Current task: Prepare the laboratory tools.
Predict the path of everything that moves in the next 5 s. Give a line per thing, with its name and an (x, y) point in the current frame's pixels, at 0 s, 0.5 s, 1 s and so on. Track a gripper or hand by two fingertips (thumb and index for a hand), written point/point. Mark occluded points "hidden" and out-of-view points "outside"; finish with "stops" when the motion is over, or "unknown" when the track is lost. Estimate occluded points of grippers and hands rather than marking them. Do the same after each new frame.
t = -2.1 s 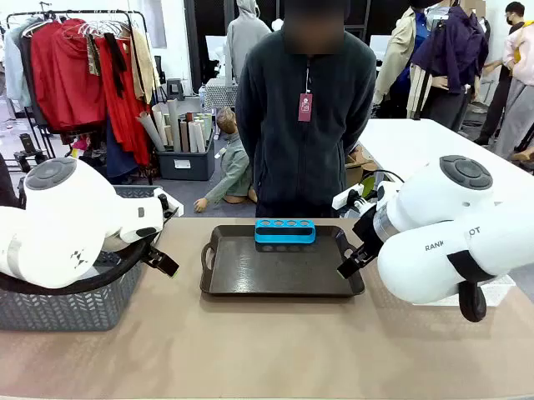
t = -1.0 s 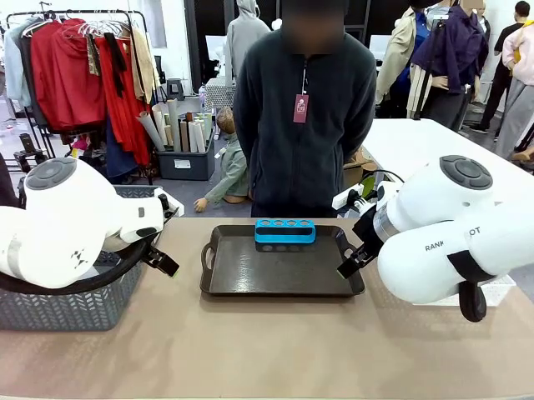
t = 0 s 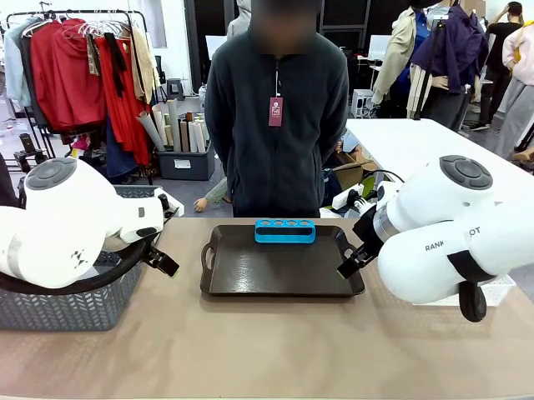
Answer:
hand on the left: outside outside outside outside outside outside outside outside (227, 209)/(223, 213) (233, 213)/(229, 217) (240, 217)/(234, 221)
robot's left gripper: (174, 275)/(147, 258) (177, 278)/(151, 260) (182, 277)/(158, 259) (173, 236)/(152, 219) (171, 217)/(150, 201) (171, 220)/(150, 204) (181, 205)/(166, 190) (182, 154)/(172, 139) (165, 127)/(152, 113) (161, 115)/(148, 101) (157, 110)/(143, 96)
robot's right gripper: (369, 255)/(343, 274) (362, 263)/(336, 282) (352, 260)/(328, 279) (353, 234)/(332, 250) (360, 213)/(342, 227) (357, 216)/(339, 231) (344, 197)/(331, 211) (354, 136)/(347, 152) (384, 93)/(377, 107) (406, 92)/(398, 105) (425, 97)/(417, 108)

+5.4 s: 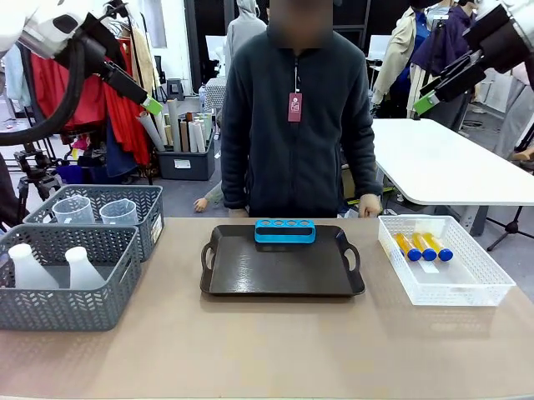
yellow test tube with blue cap: (407, 247) (407, 247) (406, 247) (404, 230) (402, 190) (360, 130) (308, 66) (307, 46) (306, 27) (305, 44) (303, 118)
hand on the right: (361, 216)/(370, 220) (378, 229)/(390, 234) (394, 241)/(409, 248) (402, 228)/(419, 235) (398, 174)/(414, 182) (357, 110)/(370, 120) (306, 44)/(316, 56) outside outside outside outside
robot's left gripper: (158, 111)/(145, 97) (158, 111)/(144, 97) (154, 116)/(140, 102) (108, 152)/(91, 134) (64, 208)/(41, 190) (48, 223)/(22, 208) (51, 226)/(24, 210) (48, 243)/(16, 232) (37, 254)/(2, 245) (39, 260)/(4, 251) (31, 261)/(10, 255)

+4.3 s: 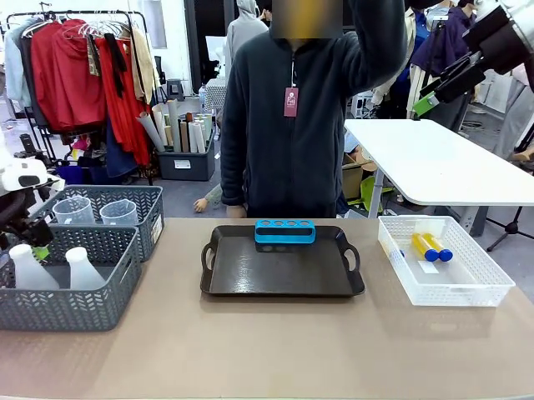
white conical flask: (34, 277) (33, 277) (31, 277) (31, 265) (35, 220) (49, 176) (54, 168) (94, 156) (151, 152) (219, 174) (276, 207)
yellow test tube with blue cap: (305, 15) (304, 88) (303, 162) (305, 201) (306, 219) stops
yellow test tube with blue cap: (392, 247) (392, 247) (392, 247) (392, 247) (392, 247) (392, 247) (392, 247) (397, 247) (406, 233) (387, 174) (331, 90)
hand on the right: outside outside (298, 177)/(307, 184) (299, 188)/(309, 195) (299, 204)/(310, 213) (320, 197)/(330, 206) (366, 196)/(376, 203) (388, 223)/(403, 233) (401, 229)/(419, 237) (383, 165)/(394, 171) (331, 70)/(328, 86)
robot's left gripper: (40, 258)/(5, 249) (35, 261)/(7, 253) (29, 260)/(13, 256) (29, 253)/(14, 249) (31, 201)/(16, 196) (47, 149)/(34, 143) (48, 145)/(36, 139) (66, 134)/(55, 128) (149, 127)/(140, 119) (225, 153)/(219, 143) (276, 193)/(274, 182)

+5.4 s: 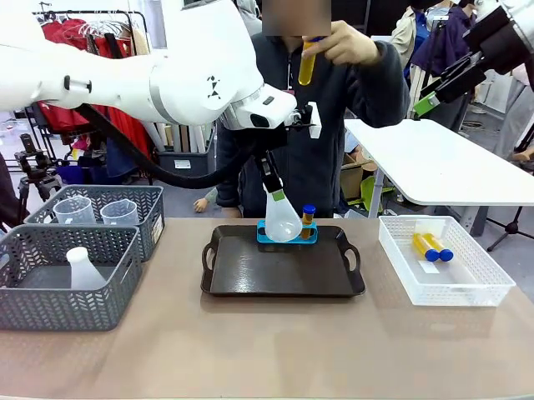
white conical flask: (282, 213) (293, 221) (304, 229) (313, 238) (315, 247) (314, 252) (312, 256) stops
yellow test tube with blue cap: (309, 58) (301, 40) (294, 21) (288, 7) (286, 7) (284, 14) (283, 27) (285, 53) hidden (295, 212) (293, 221)
hand on the right: (305, 38)/(303, 55) outside outside outside outside outside (286, 12)/(282, 20) (289, 69)/(285, 79) (294, 156)/(296, 166) (295, 198)/(302, 209) (292, 199)/(301, 206)
robot's left gripper: (280, 197)/(278, 186) (284, 196)/(283, 185) (303, 210)/(304, 199) (314, 227)/(316, 216) (316, 236)/(319, 225) (315, 238)/(318, 228) (313, 242)/(318, 225) (309, 235)/(315, 212) (296, 224)/(301, 200) (296, 226)/(301, 201) (283, 215)/(286, 192)

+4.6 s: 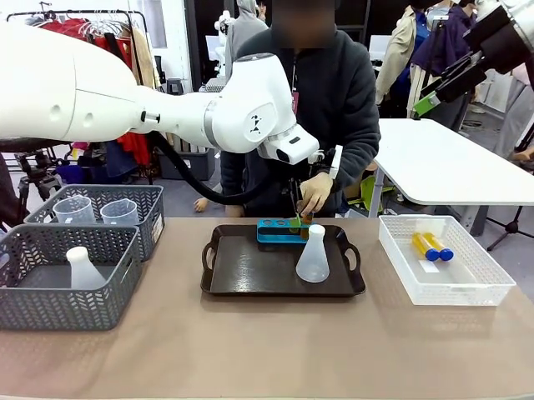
yellow test tube with blue cap: (425, 247) (425, 247) (425, 247) (425, 247) (425, 247) (425, 247) (424, 244) (395, 200) (337, 127) (297, 40) hidden
hand on the right: (295, 203)/(303, 214) (291, 198)/(300, 204) (327, 201)/(339, 207) (364, 204)/(377, 209) (392, 215)/(408, 221) (408, 240)/(429, 247) (415, 245)/(435, 251) (394, 186)/(405, 194) (339, 109)/(337, 119) (302, 21)/(297, 29) outside
robot's left gripper: (296, 225)/(301, 201) (271, 208)/(274, 185) (212, 189)/(212, 167) (187, 200)/(183, 180) (145, 202)/(135, 183) (150, 205)/(140, 185) (146, 224)/(125, 213) (135, 218)/(109, 210) (121, 219)/(91, 212) (129, 223)/(100, 218) (128, 228)/(98, 223)

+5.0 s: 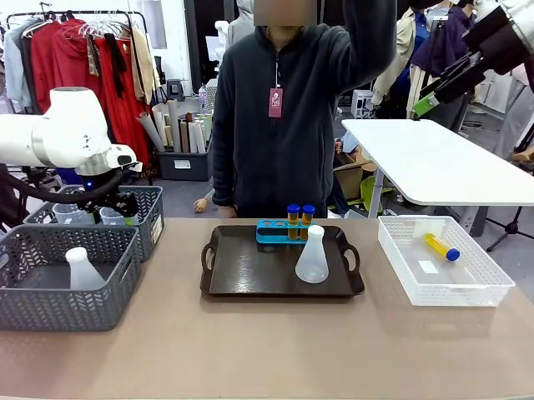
clear plastic measuring cup: (120, 222) (120, 222) (124, 221) (125, 209) (123, 183) (121, 162) (121, 157) (124, 154) (150, 134) (191, 104) (224, 120)
yellow test tube with blue cap: hidden hidden hidden (287, 10) (286, 68) (280, 163) (278, 213) (279, 222) stops
hand on the left: (235, 217)/(229, 223) (235, 217)/(229, 223) (235, 217)/(229, 223) (235, 217)/(229, 223) (236, 217)/(230, 223) (238, 216)/(232, 222) (240, 215)/(234, 220) (246, 214)/(240, 219) (248, 215)/(242, 220) (244, 216)/(238, 221) (239, 215)/(234, 220)
hand on the right: outside outside outside outside (282, 84)/(281, 94) (276, 145)/(279, 154) (275, 199)/(279, 208) (281, 191)/(288, 201) (327, 192)/(338, 199) (399, 213)/(415, 213) (430, 239)/(451, 242)
robot's left gripper: (128, 228)/(98, 223) (126, 232)/(102, 228) (119, 233)/(110, 232) (116, 221)/(112, 221) (110, 193)/(105, 192) (104, 164)/(99, 163) (103, 161)/(98, 160) (103, 162)/(99, 160) (105, 121)/(103, 120) (165, 97)/(164, 95) (200, 116)/(200, 114)

